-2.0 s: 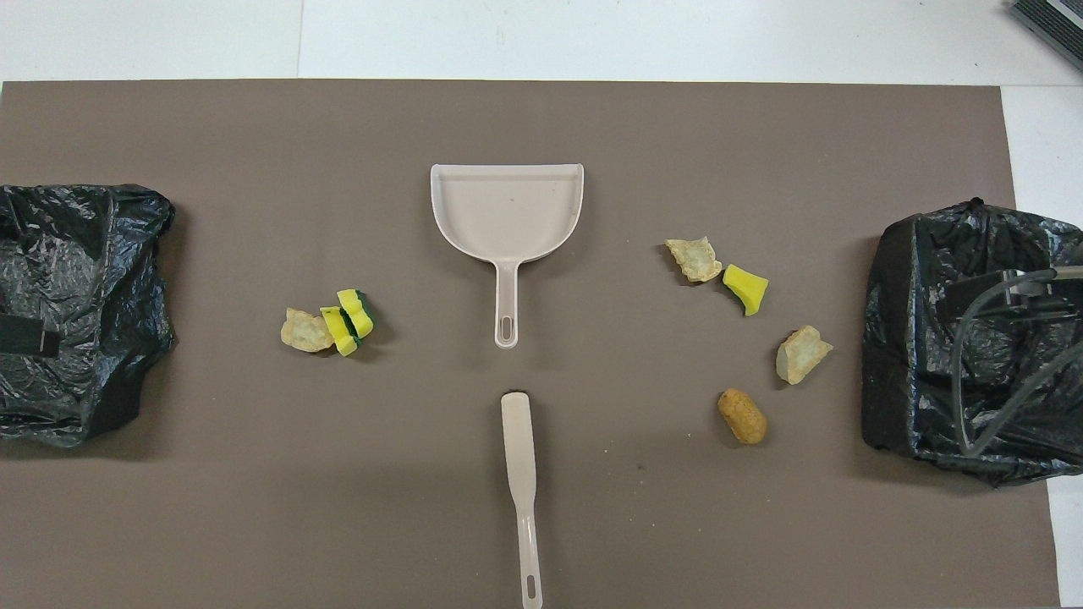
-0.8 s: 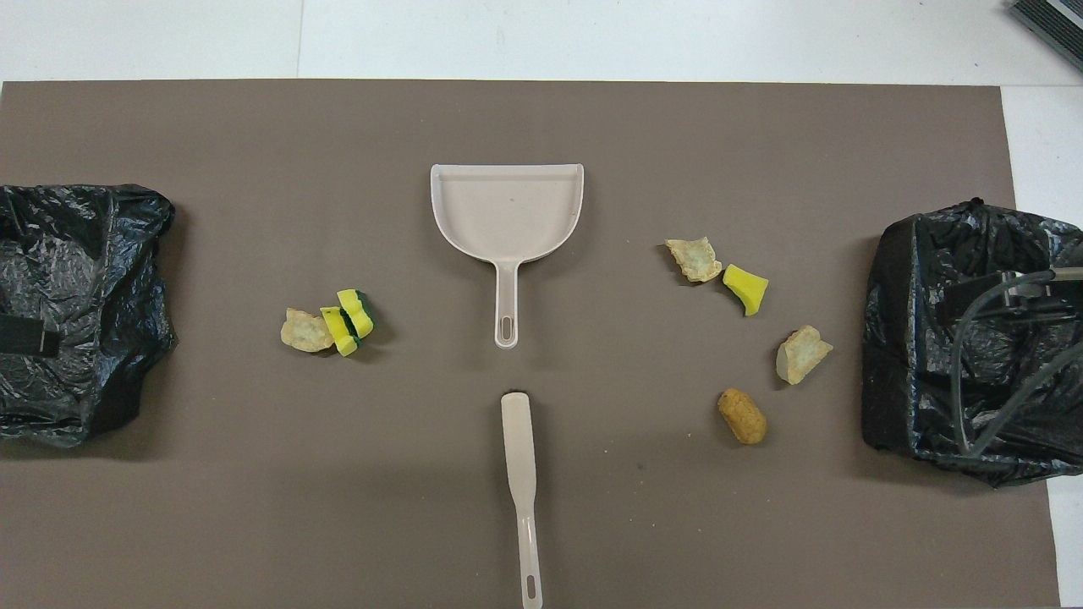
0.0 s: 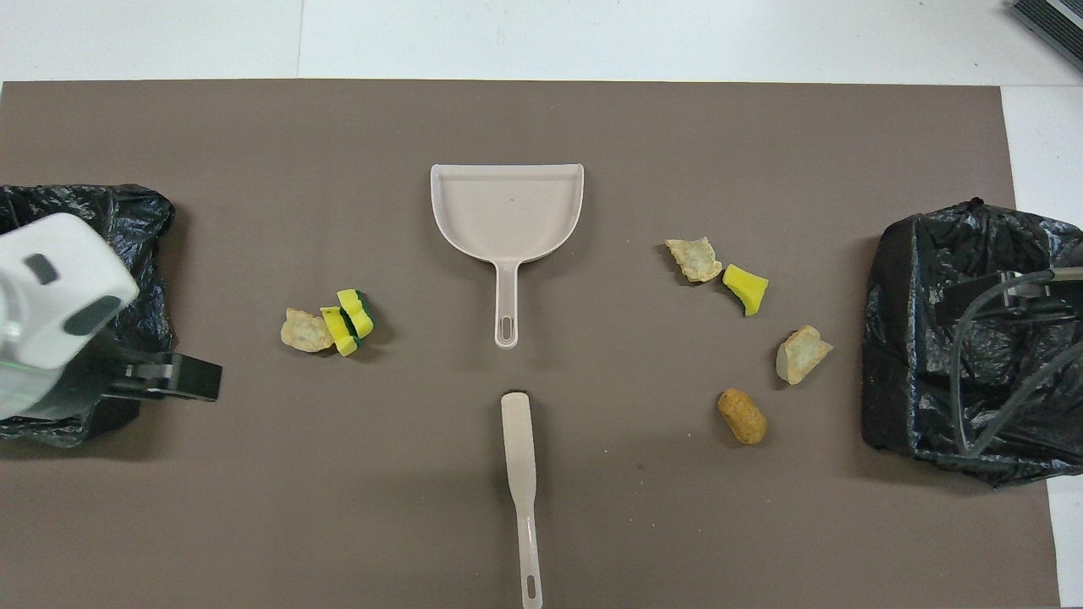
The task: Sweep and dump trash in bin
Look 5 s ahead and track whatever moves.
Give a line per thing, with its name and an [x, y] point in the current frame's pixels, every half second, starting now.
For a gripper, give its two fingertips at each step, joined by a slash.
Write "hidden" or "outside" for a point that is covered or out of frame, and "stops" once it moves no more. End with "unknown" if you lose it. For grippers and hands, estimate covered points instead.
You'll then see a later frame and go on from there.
beige hand brush: [523, 491] [523, 491] [523, 491] [523, 491] [523, 491] [523, 491] [520, 492] [440, 504] [282, 438] [195, 368] [171, 343]
robot's left gripper: [205, 386]/[106, 383] [426, 434]/[346, 436] [540, 480]/[472, 486] [556, 539]/[491, 539] [558, 547]/[493, 548] [547, 553]/[503, 553] [530, 556]/[512, 556] [445, 573]/[424, 573] [279, 513]/[256, 514] [195, 424]/[173, 425] [180, 416]/[157, 417]
robot's right gripper: [1039, 315]/[944, 314] [1035, 320]/[941, 319] [955, 307]/[868, 313] [865, 284]/[787, 295] [810, 276]/[737, 287] [806, 271]/[733, 281] [804, 268]/[732, 277] [748, 271]/[677, 272] [636, 290]/[570, 283] [553, 304]/[490, 295] [541, 301]/[488, 295]

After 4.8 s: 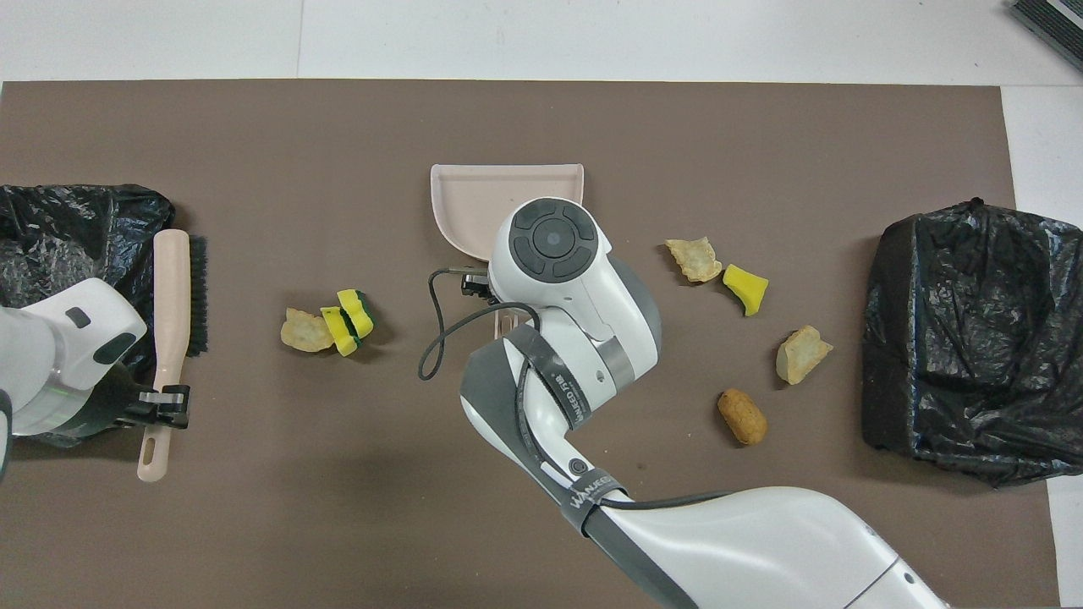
beige dustpan: [508, 223] [514, 221] [526, 217] [548, 228] [559, 267] [553, 306] [550, 322] [542, 328] [533, 332] stops
beige hand brush: [171, 343] [172, 343] [166, 342] [173, 351] [210, 370] [267, 376] [330, 369] [401, 369] [433, 365] [356, 345] [366, 360]
pale bread piece with orange crust: [306, 332] [306, 332] [306, 332] [306, 332] [306, 332] [309, 330] [341, 328] [387, 330] [422, 334] [424, 336] [431, 336]
large yellow and green sponge scrap: [347, 321] [347, 321] [347, 321] [347, 321] [347, 321] [347, 321] [373, 325] [430, 324] [477, 321] stops
robot's left gripper: [180, 416]/[157, 418] [181, 416]/[159, 417] [168, 409]/[146, 411] [185, 415]/[164, 419] [231, 436]/[210, 439] [290, 431]/[271, 436] [358, 422]/[340, 427] [426, 429]/[408, 434] [463, 429]/[444, 432] [355, 402]/[336, 403] [360, 417]/[343, 417]
robot's right gripper: [544, 299]/[490, 291] [532, 303]/[493, 301] [534, 291]/[513, 290] [603, 289]/[582, 296] [647, 307]/[634, 324] [642, 313]/[636, 333] [646, 308]/[646, 330] [639, 309]/[639, 330] [630, 313]/[631, 334] stops

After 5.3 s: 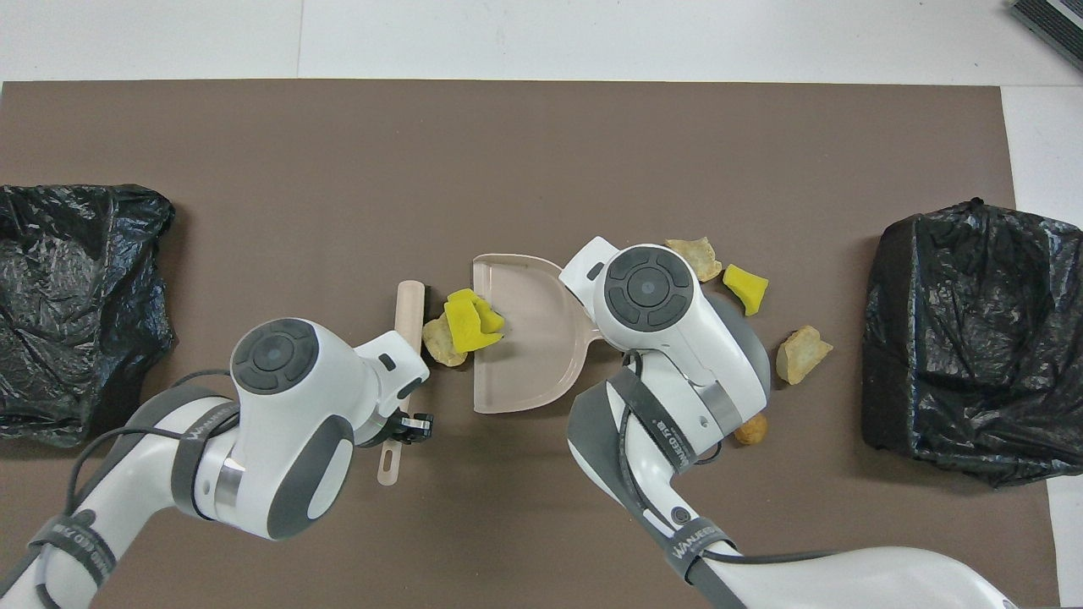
beige dustpan: [533, 333] [533, 333] [537, 333] [569, 319] [625, 298] [756, 259] [903, 274] [1015, 314] [1050, 325] [1059, 321] [1067, 311]
beige hand brush: [403, 374] [462, 382] [461, 388] [402, 403] [427, 427] [467, 453] [481, 458] [481, 462] [487, 469] stops
pale bread piece with orange crust: [443, 340] [497, 357] [511, 356] [538, 352] [587, 335] [713, 293] [858, 307] [977, 344] [1003, 344] [953, 339] [929, 340]
large yellow and green sponge scrap: [472, 320] [528, 330] [541, 330] [574, 316] [627, 295] [761, 258] [908, 272] [1025, 313] [1055, 321] stops
robot's left gripper: [406, 433]/[389, 431] [465, 442]/[449, 441] [474, 453]/[456, 452] [406, 474]/[385, 474] [447, 494]/[427, 496] [480, 516]/[461, 518] [497, 517]/[479, 518] [495, 523]/[477, 525] [506, 521]/[462, 520] [476, 464]/[407, 473] [371, 420]/[293, 428]
robot's right gripper: [629, 315]/[630, 336] [630, 316]/[631, 337] [631, 316]/[632, 337] [671, 295]/[673, 316] [734, 276]/[736, 298] [877, 247]/[877, 271] [1025, 263]/[1026, 287] outside outside outside outside

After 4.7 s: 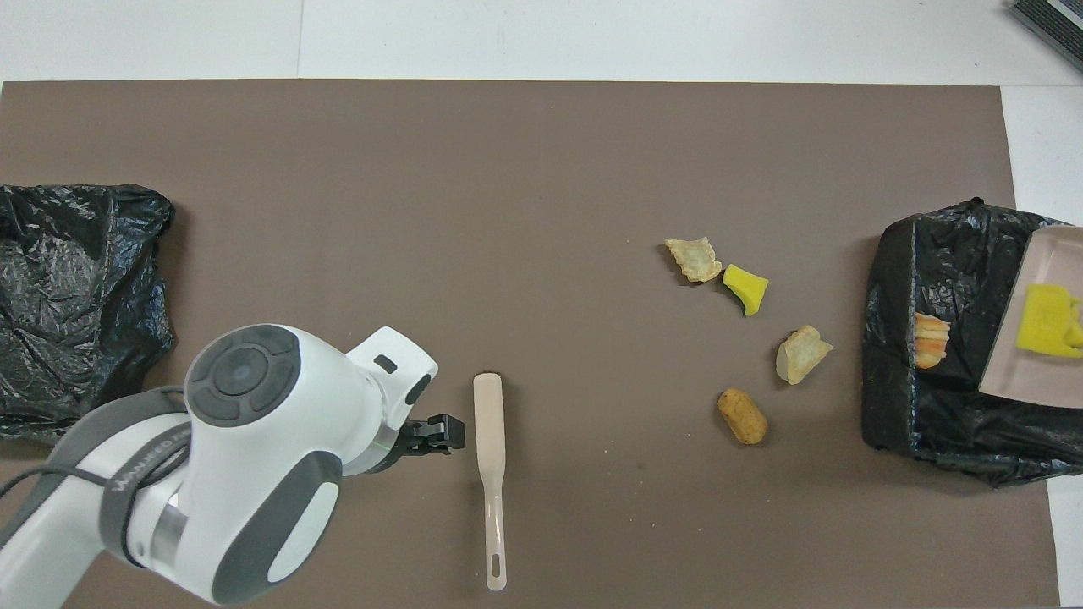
beige dustpan: [1063, 320] [1069, 306] [1078, 308] [1046, 295] [970, 253] [840, 222] [688, 217] [577, 207] [543, 201] stops
large yellow and green sponge scrap: [1053, 321] [1047, 316] [1007, 346] hidden [1007, 347] hidden [1007, 347] stops
robot's left gripper: [441, 442]/[368, 453] [333, 407]/[254, 414] [203, 365]/[120, 370] [116, 340]/[15, 342] [100, 344]/outside [112, 342]/[9, 343] [108, 313]/[5, 314] [108, 313]/[5, 314] [109, 314]/[5, 315] [113, 301]/[9, 301] [132, 264]/[32, 264]
robot's right gripper: outside outside outside outside outside [929, 310]/[904, 320] [717, 305]/[693, 307] [584, 293]/[562, 292] [552, 274]/[516, 272] [567, 321]/[499, 322] [565, 412]/[495, 419]

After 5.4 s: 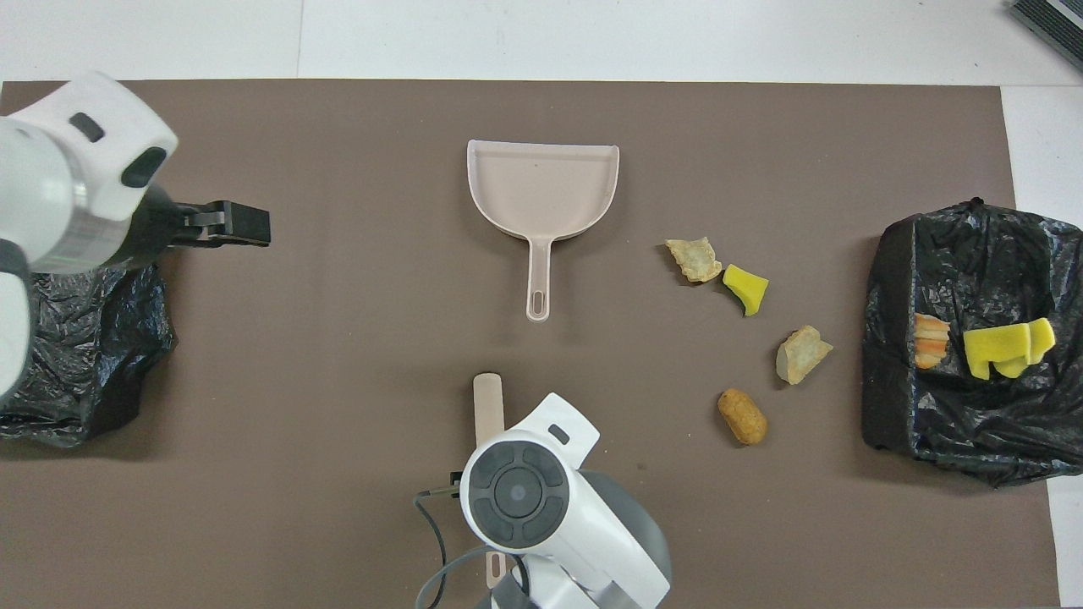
beige dustpan: [541, 200] [541, 200] [541, 200] [541, 200] [541, 200] [533, 201] [514, 201] [466, 233] [445, 272] [463, 310] [470, 320]
beige hand brush: [491, 472] [491, 472] [492, 472] [497, 474] [525, 487] [585, 481] [661, 470] [743, 469] [809, 448] [827, 401] [790, 366]
pale bread chunk: [802, 354] [802, 354] [802, 354] [802, 354] [802, 354] [802, 354] [802, 354] [802, 354] [802, 354] [801, 354] [775, 344]
robot's left gripper: [260, 233]/[171, 238] [394, 205]/[317, 221] [528, 203]/[462, 227] [568, 254]/[505, 268] [569, 264]/[508, 275] [548, 276]/[525, 279] [502, 273]/[480, 268] [408, 283]/[389, 266] [330, 313]/[323, 291] [365, 343]/[359, 321] [373, 359]/[366, 337]
robot's right gripper: [550, 471]/[489, 475] [527, 516]/[472, 521] [519, 517]/[488, 519] [512, 520]/[494, 522] [536, 544]/[516, 543] [570, 545]/[550, 543] [655, 518]/[636, 510] [746, 489]/[728, 476] [794, 490]/[776, 478] [822, 446]/[803, 437] [798, 409]/[780, 403]

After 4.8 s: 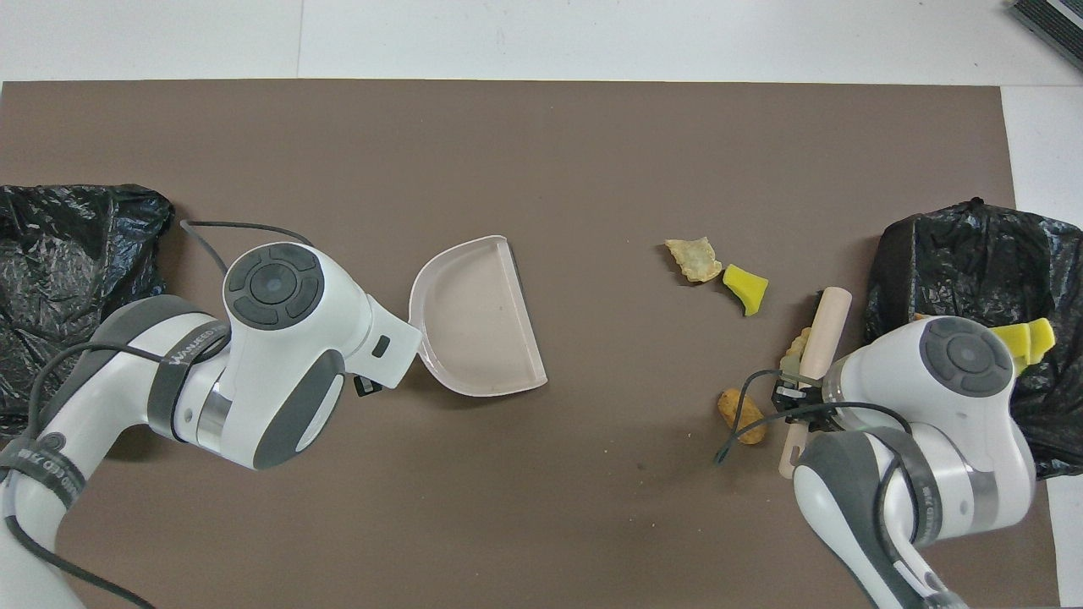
beige dustpan: [470, 320] [470, 320] [477, 320] [481, 319] [482, 318] [486, 317] [487, 316] [496, 329] [502, 337] stops
beige hand brush: [816, 376] [746, 350] [711, 325] [709, 296] [687, 283] [598, 308] [557, 341] [640, 345] [712, 391] [753, 461] [770, 502]
jagged pale bread piece: [694, 259] [676, 247] [641, 231] [630, 228] [619, 228] [522, 258] [477, 288] [488, 294] [496, 304] stops
small yellow sponge scrap: [745, 288] [712, 265] [667, 262] [652, 272] [639, 272] [563, 310] [523, 354] [519, 376] [522, 386] stops
pale bread chunk: [800, 354] [733, 327] [683, 315] [678, 313] [671, 313] hidden hidden hidden [662, 318] stops
robot's left gripper: [373, 356]/[366, 335] [374, 359]/[367, 338] [386, 363]/[379, 342] [387, 365]/[379, 344] [391, 367]/[381, 347] [399, 370]/[390, 351] [400, 370]/[390, 350] [401, 370]/[394, 349] [408, 373]/[403, 352] stops
robot's right gripper: [808, 421]/[791, 415] [755, 397]/[737, 395] [703, 374]/[684, 375] [773, 326]/[754, 329] [725, 318]/[709, 324] [628, 342]/[612, 349] [577, 387]/[561, 395] [673, 396]/[655, 400] [701, 456]/[681, 449] [745, 518]/[726, 507] [760, 545]/[742, 535]

